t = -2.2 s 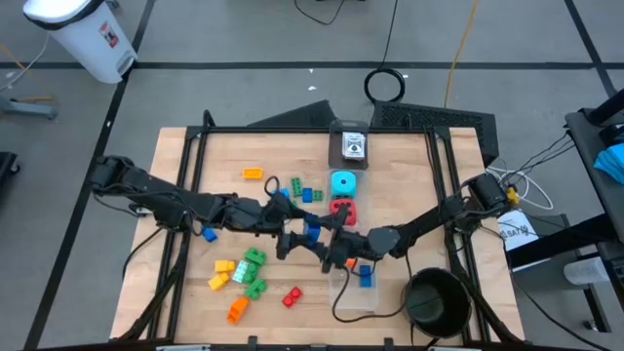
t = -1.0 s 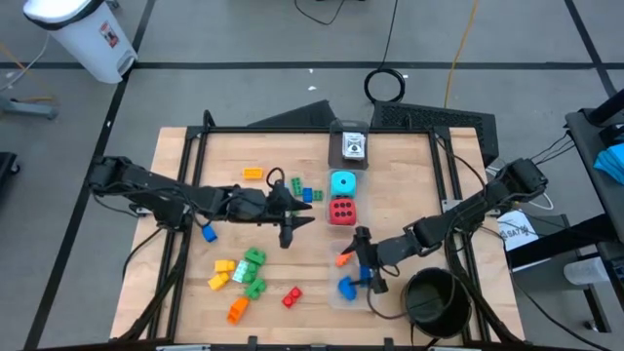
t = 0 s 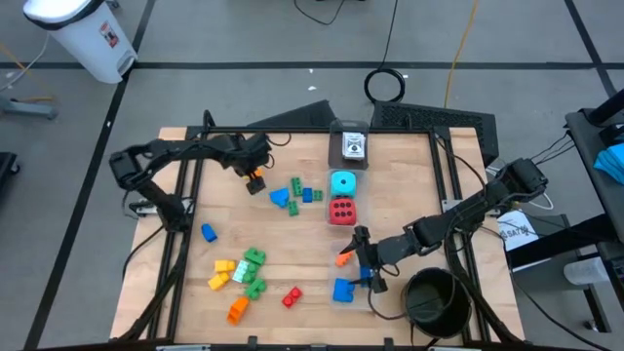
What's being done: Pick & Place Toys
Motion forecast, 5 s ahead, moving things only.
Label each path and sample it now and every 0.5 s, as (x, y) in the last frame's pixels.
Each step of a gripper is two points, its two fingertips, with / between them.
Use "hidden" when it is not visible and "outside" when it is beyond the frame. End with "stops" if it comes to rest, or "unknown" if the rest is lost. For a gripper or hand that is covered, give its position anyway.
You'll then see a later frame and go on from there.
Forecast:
yellow-orange rectangular brick: (253, 174) (253, 174) (259, 176) (283, 199) (308, 228) (313, 232) (317, 235) (324, 240) (334, 248) (345, 256) (351, 261)
robot's left gripper: (249, 166)/(258, 183) (244, 165)/(250, 183) (252, 175)/(254, 182) (284, 191)/(286, 199) (316, 236)/(316, 246) (321, 233)/(322, 244) (321, 234)/(322, 244) (322, 236)/(322, 247) (319, 232)/(320, 258) (319, 229)/(321, 256) (271, 239)/(281, 257)
robot's right gripper: (348, 282)/(340, 255) (348, 282)/(340, 255) (348, 282)/(341, 255) (348, 280)/(341, 252) (330, 253)/(331, 225) (317, 251)/(319, 224) (316, 241)/(317, 232) (318, 240)/(319, 232) (336, 263)/(334, 255) (348, 274)/(344, 258) (349, 275)/(344, 257)

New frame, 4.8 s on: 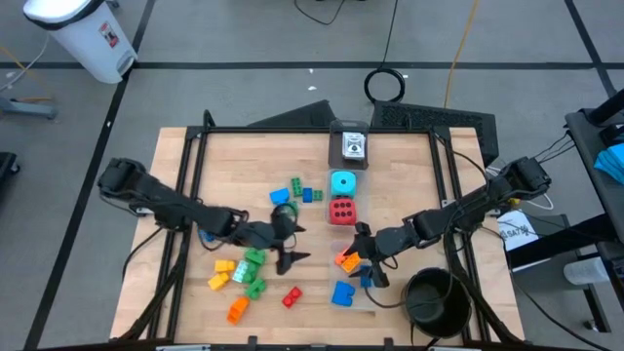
yellow stepped block: (218, 281) (218, 281) (218, 281) (218, 281) (218, 281) (219, 280) (220, 278) (221, 278) (226, 277) (236, 273) (243, 271)
small blue block: (209, 233) hidden hidden hidden hidden (219, 223) stops
mint green brick: (241, 271) (241, 271) (241, 271) (241, 271) (240, 272) (240, 272) (241, 271) (241, 271) (252, 248) (269, 211) (270, 207)
green notched block: (254, 256) (255, 256) (255, 256) (258, 257) (263, 258) (266, 259) stops
robot's left gripper: (307, 232)/(311, 256) (225, 236)/(245, 247) (205, 236)/(217, 239) (199, 233)/(199, 233) (234, 227)/(236, 228) (222, 262)/(229, 270) (196, 270)/(213, 286) (213, 272)/(226, 288) (217, 277)/(224, 288) (230, 274)/(230, 275) (221, 260)/(228, 273)

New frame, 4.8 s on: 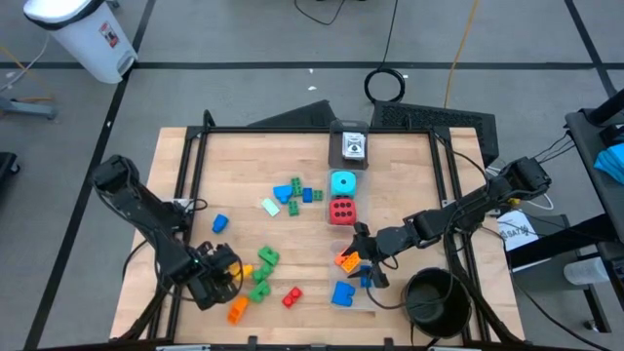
yellow rounded block: (230, 268) (226, 260) (226, 255) (225, 250) (226, 246) (227, 246) (236, 245) (273, 244) (304, 243) (307, 241) (319, 246)
robot's left gripper: (229, 269)/(233, 277) (217, 254)/(225, 271) (218, 256)/(227, 268) (220, 262)/(232, 268) (216, 254)/(231, 257) (215, 253)/(229, 257) (219, 254)/(226, 257) (280, 244)/(282, 252) (309, 240)/(310, 250) stops
robot's right gripper: (347, 276)/(342, 257) (347, 276)/(342, 258) (347, 276)/(342, 257) (347, 276)/(342, 257) (347, 276)/(342, 257) (347, 276)/(342, 257) (347, 276)/(342, 257) (338, 268)/(333, 249) (316, 245)/(315, 225) (305, 248)/(304, 228) (304, 242)/(303, 234)

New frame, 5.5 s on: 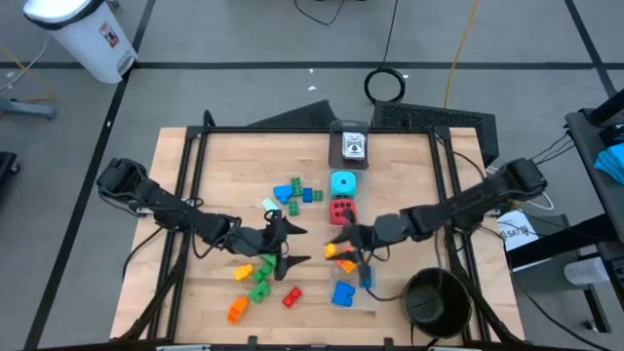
yellow rounded block: (331, 251) (352, 272) (342, 275) stops
robot's left gripper: (308, 233)/(311, 258) (308, 228)/(313, 254) (272, 220)/(286, 237) (219, 216)/(241, 225) (213, 219)/(234, 229) (216, 233)/(230, 239) (218, 234)/(225, 237) (240, 224)/(245, 228) (296, 233)/(298, 241) (303, 239)/(303, 247) (303, 239)/(303, 248)
robot's right gripper: (325, 256)/(324, 248) (350, 279)/(347, 269) (352, 281)/(348, 268) (351, 281)/(348, 268) (352, 281)/(348, 268) (351, 281)/(348, 268) (351, 281)/(348, 268) (350, 280)/(347, 268) (327, 255)/(326, 240) (305, 246)/(305, 223) (295, 243)/(294, 227)

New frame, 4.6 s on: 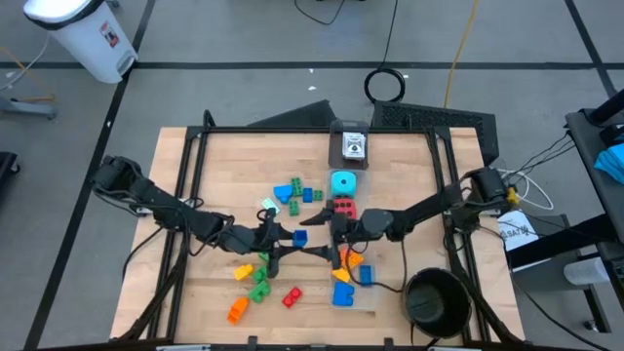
small blue block: (299, 238) (299, 238) (329, 257) (350, 271) (358, 275) stops
robot's left gripper: (303, 239)/(304, 247) (303, 239)/(303, 247) (302, 238)/(303, 252) (302, 236)/(304, 249) (302, 234)/(304, 246) (302, 234)/(304, 247) (302, 231)/(304, 243) (272, 188)/(287, 198) (281, 179)/(286, 200) (281, 186)/(284, 203) (286, 191)/(288, 207)
robot's right gripper: (301, 247)/(300, 224) (295, 241)/(295, 229) (311, 252)/(310, 245) (350, 280)/(348, 273) (355, 281)/(352, 274) (354, 282)/(351, 273) stops

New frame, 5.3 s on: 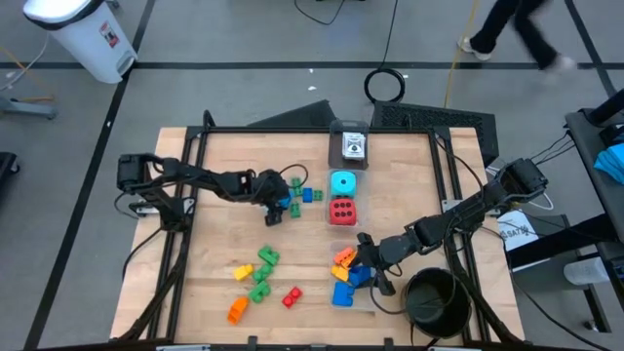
light blue T-shaped block: (284, 199) (295, 212) (293, 213) (293, 212) (297, 215) (317, 235) (337, 254) (352, 264) (359, 258) stops
robot's left gripper: (285, 193)/(287, 208) (298, 205)/(299, 222) (295, 205)/(300, 221) (296, 205)/(300, 222) (296, 206)/(300, 222) (296, 208)/(302, 228) (299, 212)/(304, 233) (303, 216)/(306, 238) (290, 199)/(298, 216) (264, 204)/(269, 219) (271, 197)/(269, 213)
robot's right gripper: (354, 286)/(348, 269) (347, 277)/(343, 259) (319, 229)/(322, 210) (293, 215)/(298, 197) (286, 216)/(289, 203) (296, 222)/(296, 216) (332, 273)/(331, 266) (346, 270)/(345, 259) (351, 275)/(345, 251) stops

